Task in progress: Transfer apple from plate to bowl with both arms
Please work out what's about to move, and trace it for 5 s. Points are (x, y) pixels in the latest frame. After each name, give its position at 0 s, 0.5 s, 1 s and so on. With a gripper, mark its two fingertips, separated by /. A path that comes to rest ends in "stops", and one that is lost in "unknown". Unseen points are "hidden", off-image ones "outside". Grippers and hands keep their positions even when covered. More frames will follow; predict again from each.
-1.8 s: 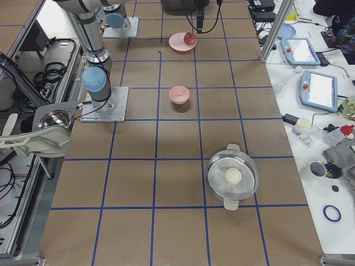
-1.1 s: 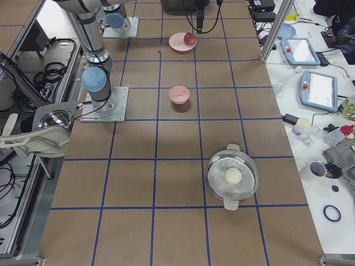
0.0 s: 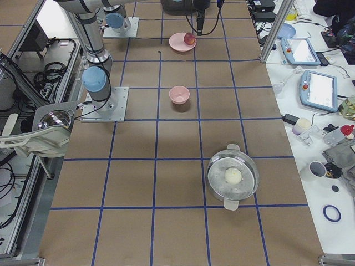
red apple: (189, 38) (189, 38) (189, 38) hidden hidden hidden hidden (189, 38) (188, 37) (189, 35) (192, 30)
pink bowl: (179, 95) (179, 95) (179, 95) (179, 95) (179, 95) (179, 95) (179, 95) (179, 95) (179, 96) (180, 92) (181, 83)
robot's left gripper: outside outside outside outside (192, 2)/(199, 8) (193, 21)/(201, 26) (189, 28)/(197, 34) (187, 32)/(195, 39) (186, 33)/(194, 40) (190, 35)/(196, 40) (195, 27)/(200, 31)
robot's right gripper: (201, 24)/(200, 35) (201, 25)/(199, 36) (200, 26)/(199, 37) (201, 29)/(201, 40) (197, 57)/(197, 70) (186, 85)/(185, 97) (179, 97)/(179, 104) (177, 102)/(176, 106) (176, 104)/(176, 105) (180, 101)/(180, 102) (184, 89)/(184, 89)

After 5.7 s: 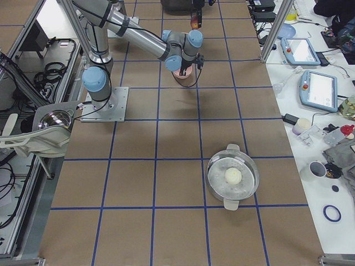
red apple: (195, 23) (194, 25) (193, 28) (191, 34) (185, 50) (183, 58) (181, 65) (181, 68) stops
robot's left gripper: (200, 21)/(201, 26) (203, 20)/(204, 25) (202, 22)/(202, 27) (195, 32)/(196, 38) (190, 48)/(191, 54) (185, 59)/(186, 65) (184, 63)/(186, 69) (186, 66)/(187, 72) (187, 65)/(188, 71) (188, 56)/(189, 64) (190, 33)/(191, 42)
robot's right gripper: (181, 73)/(181, 74) (187, 71)/(187, 74) (197, 58)/(196, 67) (201, 39)/(201, 50) (202, 34)/(202, 45) stops

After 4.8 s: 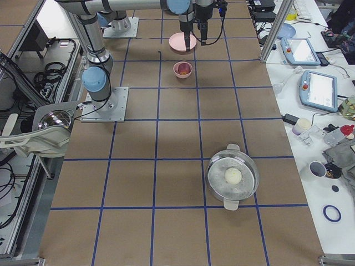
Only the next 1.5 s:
robot's left gripper: (189, 42)/(189, 51) (192, 15)/(193, 23) outside outside

